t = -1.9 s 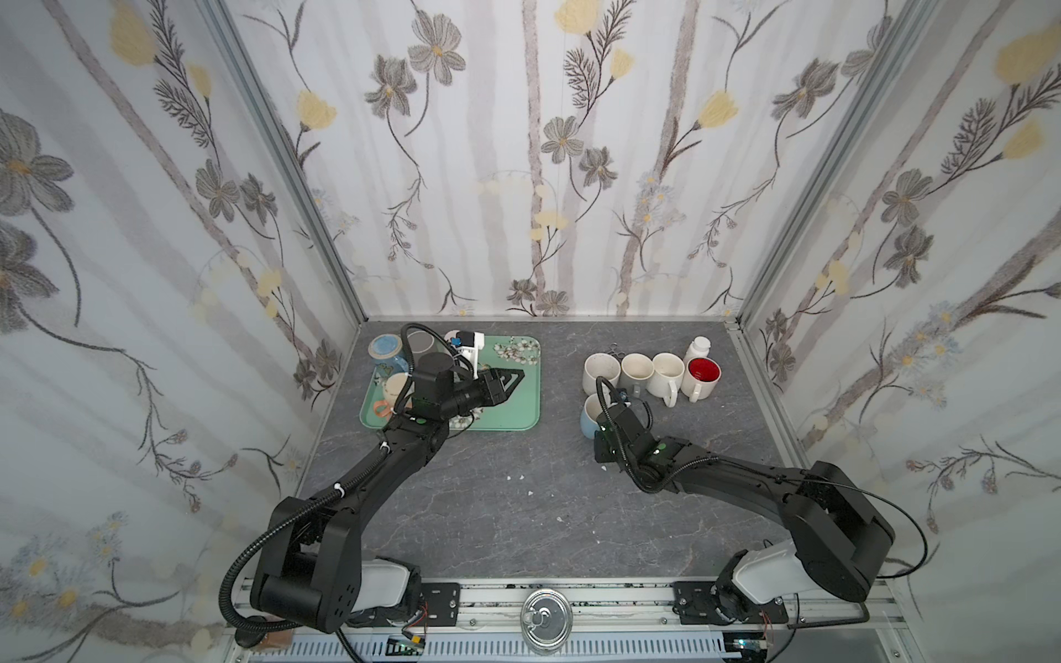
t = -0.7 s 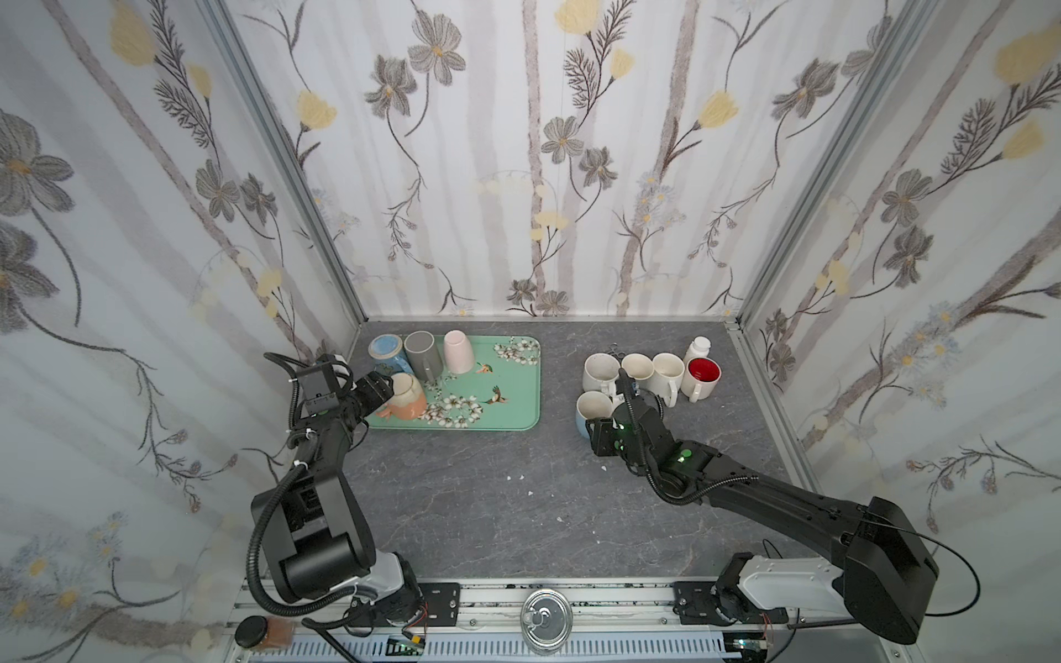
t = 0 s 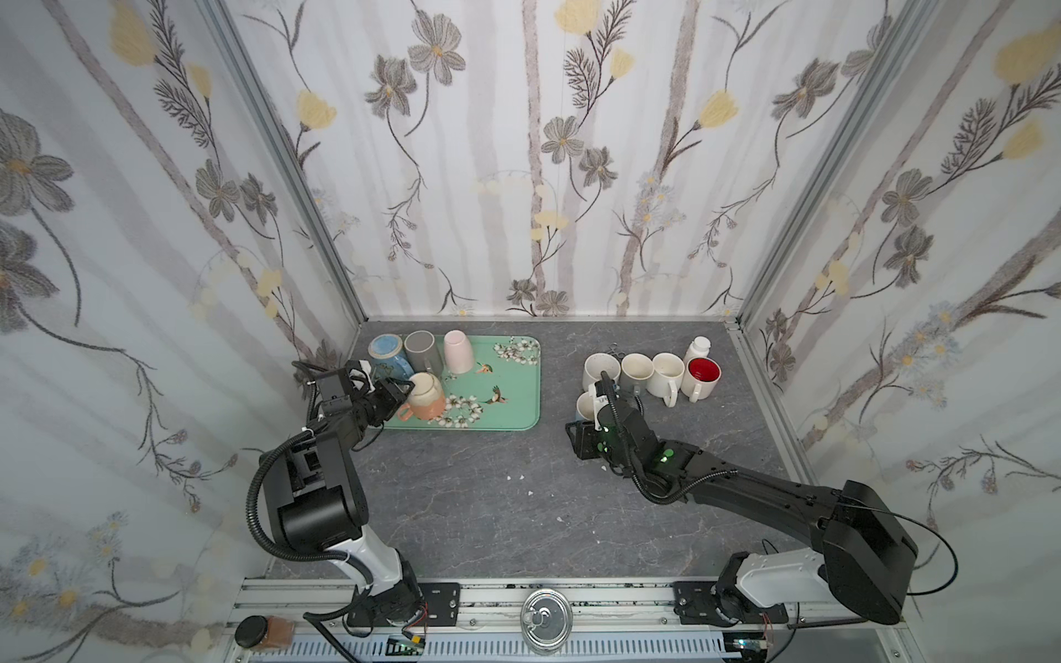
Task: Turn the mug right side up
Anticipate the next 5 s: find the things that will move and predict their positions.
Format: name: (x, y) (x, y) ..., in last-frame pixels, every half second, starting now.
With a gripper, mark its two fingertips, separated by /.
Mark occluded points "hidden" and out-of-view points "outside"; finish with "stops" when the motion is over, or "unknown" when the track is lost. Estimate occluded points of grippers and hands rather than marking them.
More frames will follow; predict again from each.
orange and cream mug: (424, 396) (436, 396) (436, 398) (436, 397) (437, 396) (438, 396) (439, 394) (437, 394) (457, 398) (471, 395) (477, 386)
left gripper: (409, 383)/(414, 388) (449, 388)/(454, 393) (428, 390)/(433, 399) (430, 405)/(434, 415) (432, 409)/(436, 419) (434, 406)/(438, 416) (434, 406)/(438, 416) (436, 408)/(440, 416) (451, 408)/(453, 414) (466, 407)/(467, 412) (476, 403)/(477, 408)
right gripper: (565, 429)/(570, 423) (552, 433)/(557, 426) (540, 436)/(545, 429) (526, 439)/(531, 433) (521, 441)/(526, 434) (523, 441)/(528, 434) (527, 441)/(532, 434) (531, 441)/(536, 434) (538, 435)/(543, 428) (536, 431)/(541, 424) (527, 431)/(532, 424)

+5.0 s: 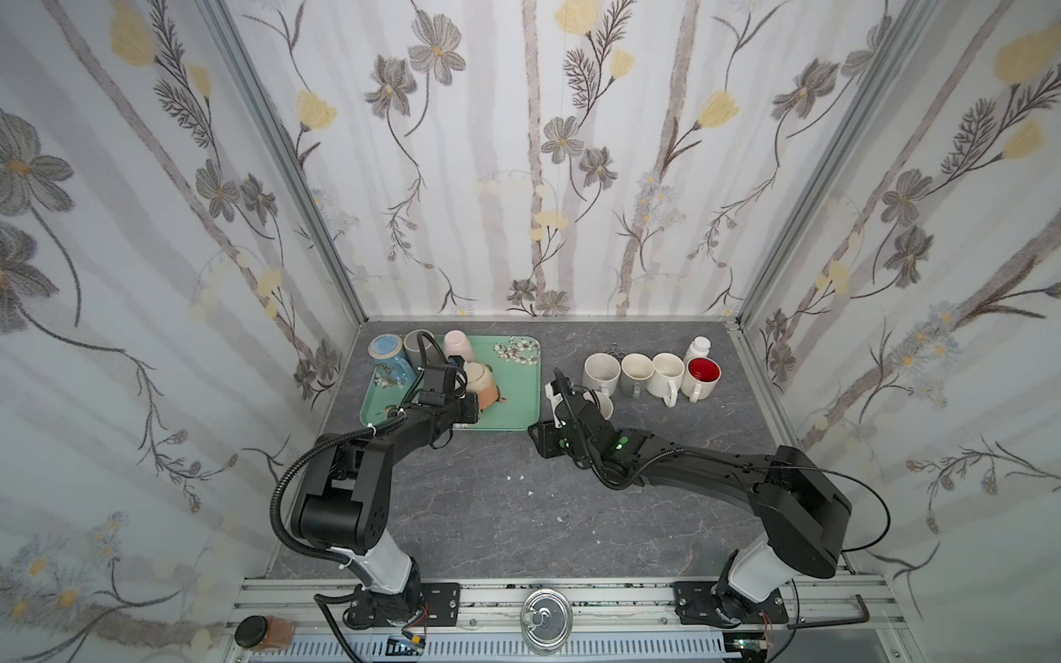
orange and cream mug: (477, 386) (470, 383) (466, 380) (483, 380) (498, 356) (513, 325) (523, 315) (532, 313) (540, 312) (563, 316) (604, 328)
left gripper: (476, 403)/(477, 408) (475, 400)/(477, 405) (476, 398)/(479, 403) (486, 398)/(489, 403) (498, 379)/(500, 384) (514, 348)/(518, 353) (525, 342)/(528, 347) (532, 341)/(535, 346) (539, 340)/(542, 345) (550, 344)/(554, 349) (557, 345)/(562, 350)
right gripper: (527, 431)/(532, 424) (527, 434)/(532, 427) (528, 435)/(533, 429) (532, 430)/(537, 423) (538, 411)/(542, 406) (551, 372)/(556, 366) (537, 359)/(542, 352) (536, 352)/(541, 345) (539, 347)/(543, 341) (558, 350)/(561, 345) (594, 360)/(597, 355)

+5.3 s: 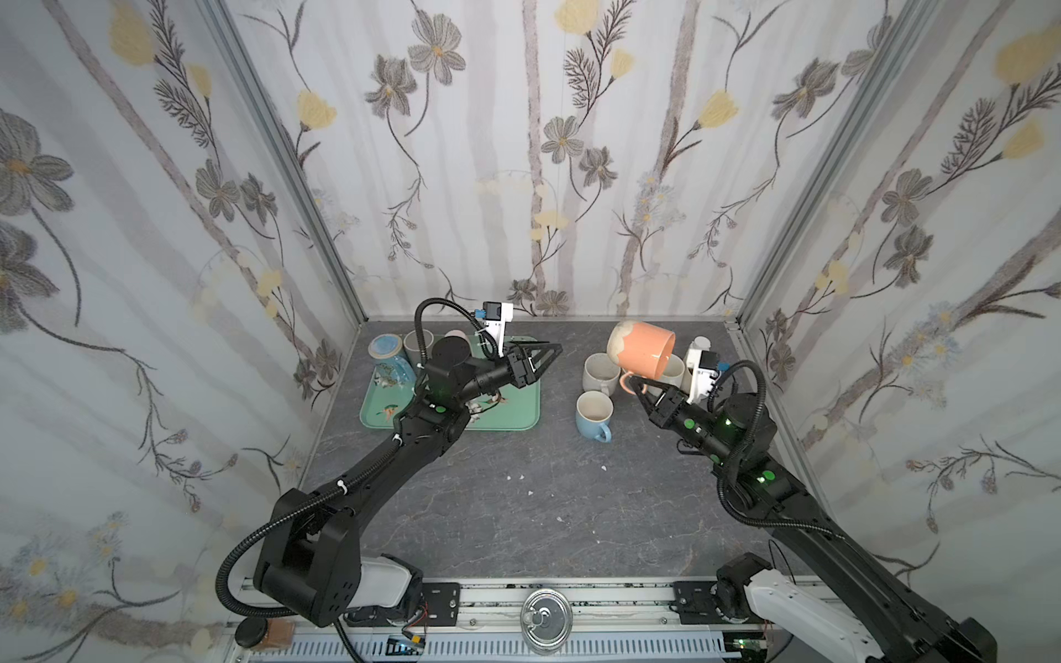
orange and cream mug: (642, 351) (686, 424) (660, 431) (643, 424) (628, 418) (626, 419) (625, 419) hidden hidden hidden (627, 419)
pale pink mug: (459, 351) (459, 351) (459, 351) (459, 351) (459, 351) (459, 351) (459, 351) (459, 351) (467, 353) (496, 363) (517, 391)
left gripper: (557, 345)/(562, 350) (542, 355)/(547, 361) (537, 371)/(542, 380) (534, 375)/(538, 384) (524, 377)/(527, 385) (477, 357)/(482, 367) (452, 336)/(458, 346) (453, 333)/(466, 336) (459, 339)/(475, 341) (489, 353)/(504, 353) (512, 378)/(523, 384)
right gripper: (630, 381)/(633, 376) (676, 454)/(680, 448) (653, 454)/(658, 449) (638, 445)/(643, 440) (625, 437)/(631, 431) (622, 422)/(628, 415) (606, 410)/(613, 403) (584, 413)/(590, 406) (579, 410)/(586, 403) (577, 413)/(584, 406) (572, 386)/(579, 378)

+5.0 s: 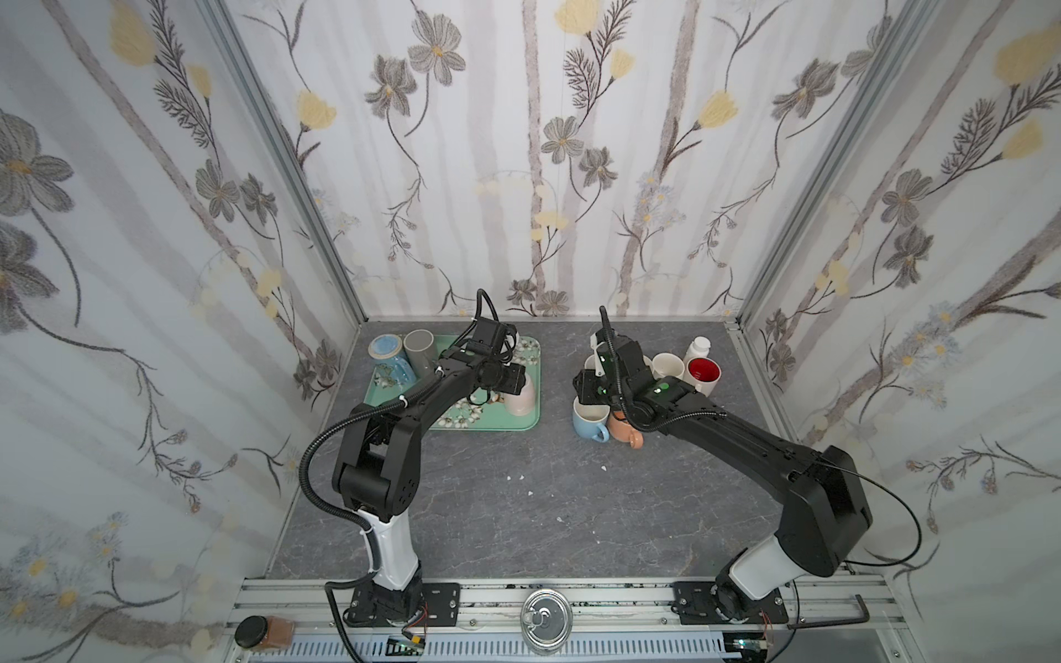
pale pink mug: (519, 393) (519, 393) (521, 393) (516, 395) (506, 399) (493, 396) (492, 396) (497, 399) stops
left gripper: (514, 380)/(524, 386) (517, 404)/(524, 413) (535, 411)/(539, 419) (525, 407)/(528, 415) (506, 399)/(509, 409) (481, 385)/(484, 394) (475, 380)/(478, 387) (489, 369)/(492, 376) (514, 369)/(516, 376) (509, 363)/(512, 369) (485, 389)/(488, 396)
right gripper: (572, 385)/(579, 376) (529, 355)/(534, 348) (507, 363)/(511, 356) (511, 373)/(515, 366) (515, 385)/(518, 378) (509, 397)/(513, 390) (507, 376)/(511, 369) (509, 387)/(512, 381) (509, 394)/(512, 386) (517, 386)/(520, 378) (503, 370)/(505, 363)

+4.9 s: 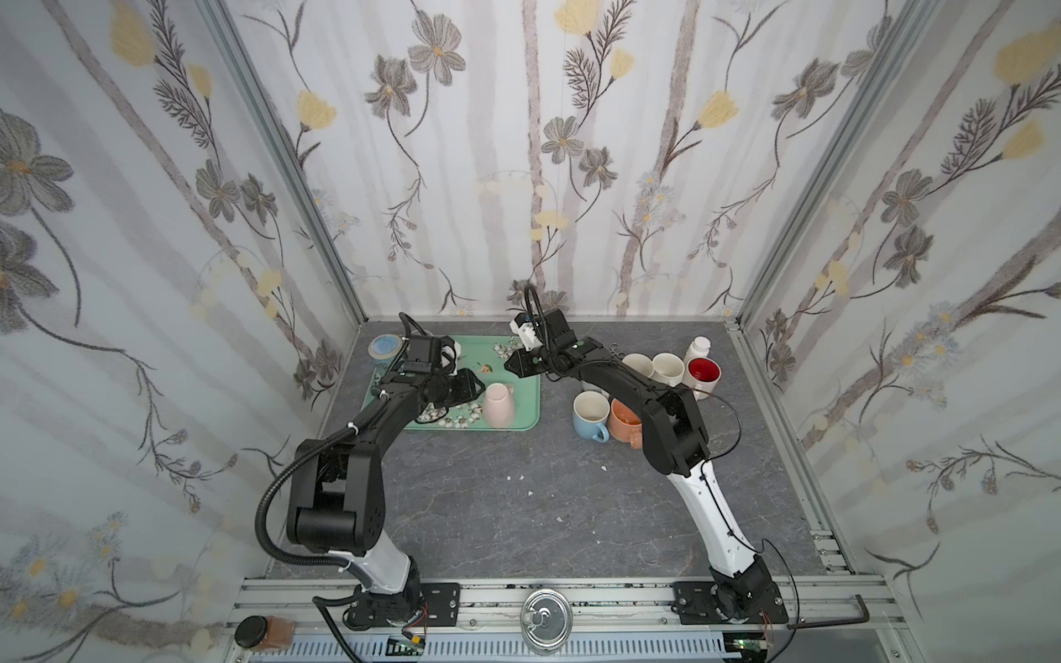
pale pink mug: (499, 404) (499, 404) (498, 402) (498, 400) (498, 397) (495, 393) (496, 388) (502, 383) (503, 378) (497, 370) (492, 356)
left gripper: (482, 383)/(486, 390) (497, 420)/(501, 427) (496, 404)/(499, 411) (493, 397)/(496, 404) (489, 395)/(492, 401) (487, 397)/(491, 404) (486, 399)/(489, 406) (484, 406)/(487, 412) (489, 407)/(492, 412) (489, 398)/(493, 404) (483, 377)/(488, 385)
right gripper: (504, 368)/(506, 361) (499, 383)/(502, 376) (509, 393)/(511, 385) (512, 400)/(513, 391) (509, 404)/(511, 394) (503, 402)/(505, 393) (502, 400)/(505, 392) (505, 397)/(509, 390) (509, 394)/(511, 388) (503, 388)/(505, 383) (498, 374)/(500, 369)

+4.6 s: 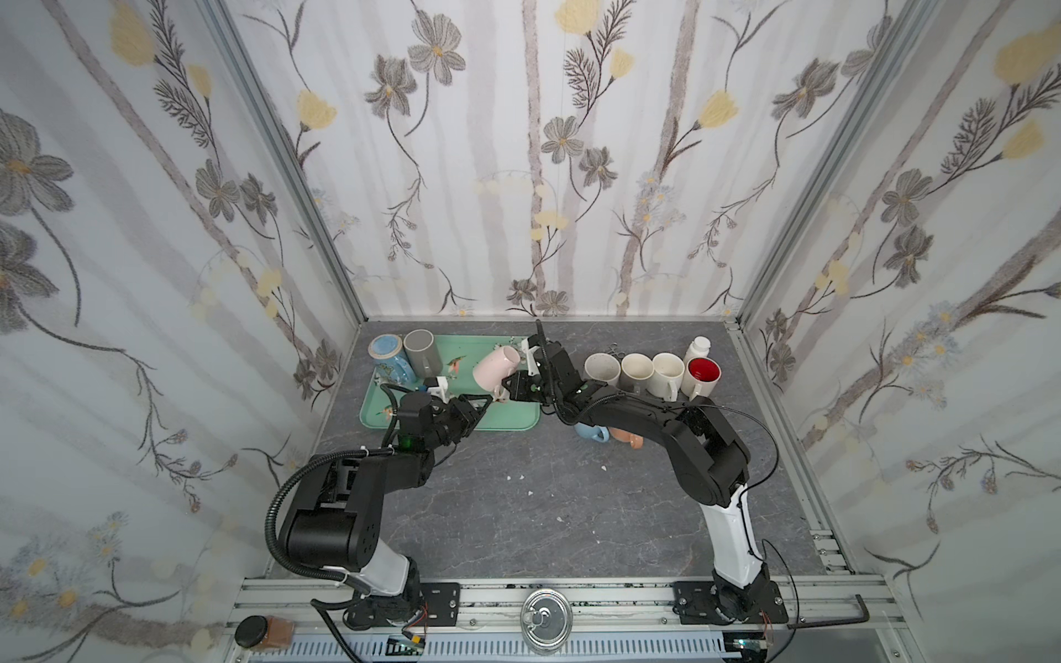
pale pink mug: (496, 368) (491, 351) (489, 340) (491, 333) (501, 323) (535, 327) (615, 361) (684, 401) (682, 418) (669, 423) (665, 424)
left gripper: (489, 394)/(492, 401) (481, 371)/(486, 380) (484, 358)/(489, 368) (494, 351)/(499, 360) (504, 347)/(509, 352) (534, 351)/(538, 356) (612, 386)/(615, 391) (699, 417)/(701, 423) (708, 432)/(708, 438) (699, 437)/(698, 444) (696, 439)/(695, 446)
right gripper: (501, 386)/(502, 381) (497, 370)/(499, 365) (494, 360)/(496, 355) (496, 355)/(499, 350) (509, 347)/(512, 340) (578, 352)/(583, 345) (689, 381)/(695, 372) (743, 393)/(750, 383) stops

